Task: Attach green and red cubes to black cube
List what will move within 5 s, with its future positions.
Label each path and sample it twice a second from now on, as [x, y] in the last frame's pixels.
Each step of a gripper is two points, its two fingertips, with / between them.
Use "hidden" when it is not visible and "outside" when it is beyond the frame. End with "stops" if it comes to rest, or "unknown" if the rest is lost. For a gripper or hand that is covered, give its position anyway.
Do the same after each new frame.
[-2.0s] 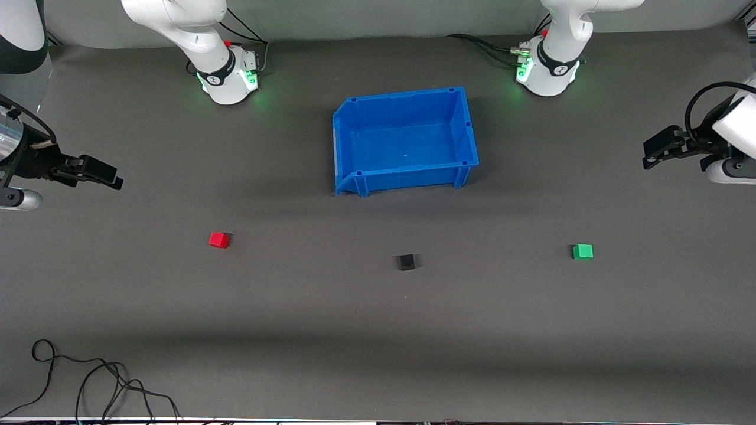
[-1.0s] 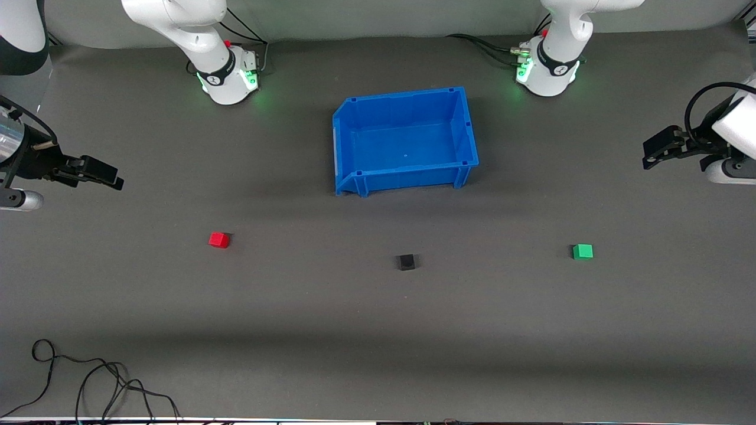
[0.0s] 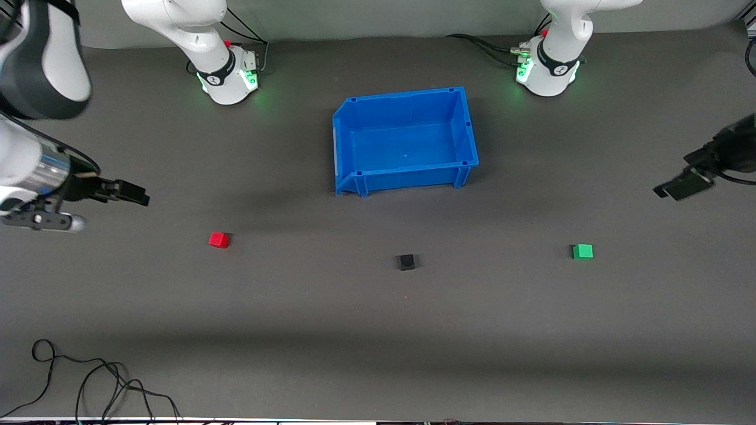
red cube: [219, 240] [219, 240] [219, 240] [219, 240] [219, 240] [219, 240] [219, 240] [219, 240] [219, 240] [230, 246] [268, 264]
green cube: [582, 251] [582, 251] [582, 251] [582, 251] [582, 251] [582, 251] [582, 251] [589, 269] [548, 278] [521, 283] [498, 285]
robot's left gripper: [658, 191]/[687, 162] [667, 220]/[674, 183] [631, 242]/[627, 208] [606, 259]/[598, 228] [591, 263]/[585, 233] [591, 264]/[586, 235] [588, 260]/[586, 248] [595, 276]/[592, 262] [553, 286]/[550, 272] [527, 292]/[524, 278] [506, 294]/[503, 280]
robot's right gripper: [109, 199]/[146, 202] [150, 222]/[183, 225] [177, 234]/[206, 238] [195, 241]/[222, 247] [203, 242]/[226, 247] [207, 242]/[228, 246] [213, 241]/[234, 246] [212, 241]/[233, 246] [217, 243]/[228, 246] [220, 248]/[231, 253] [270, 262]/[276, 273]

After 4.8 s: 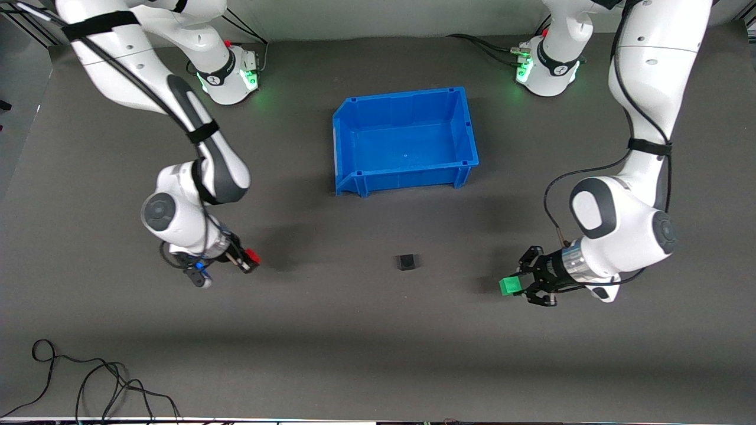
red cube: [250, 257] [306, 277] [351, 277] [378, 269] [385, 271] stops
green cube: [509, 286] [474, 282] [447, 273] [432, 263] [427, 261] [421, 260] [422, 267] [416, 267] stops
robot's left gripper: [515, 294]/[511, 279] [481, 292]/[479, 278] [446, 279]/[445, 267] [437, 270]/[436, 258] [430, 267]/[429, 255] [425, 267]/[423, 255] [427, 273]/[424, 261] [421, 273]/[418, 261] [420, 276]/[417, 264] [419, 277]/[415, 262] [435, 289]/[430, 260]
robot's right gripper: [250, 258]/[257, 267] [314, 274]/[316, 287] [356, 274]/[355, 287] [376, 265]/[375, 278] [386, 267]/[384, 279] [388, 269]/[386, 281] [388, 269]/[386, 282] [387, 270]/[385, 283] [388, 270]/[386, 282] [389, 261]/[386, 287] [388, 267]/[384, 297]

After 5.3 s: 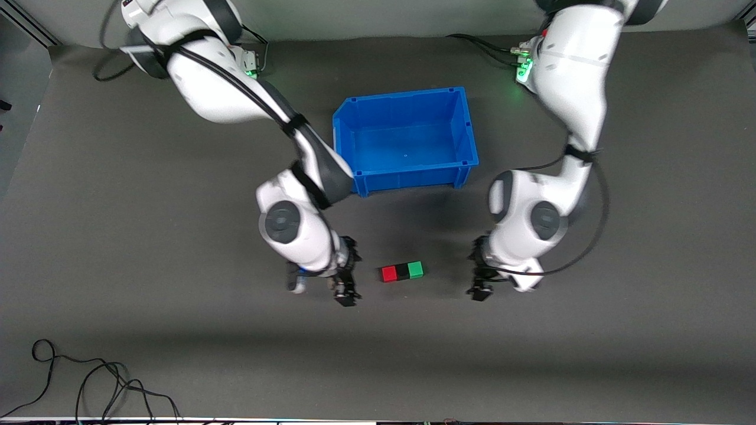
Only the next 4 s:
robot's left gripper: [467, 292]/[468, 260] [550, 270]/[565, 238] [598, 240]/[632, 223] [649, 198]/[692, 194] [644, 172]/[693, 171] [643, 171]/[693, 171] stops
robot's right gripper: [360, 262]/[359, 297] [264, 224]/[274, 263] [131, 194]/[157, 217] [37, 187]/[78, 199] [57, 205]/[100, 213] [59, 198]/[102, 205] [53, 191]/[95, 198] [59, 184]/[101, 190] [69, 186]/[110, 191]

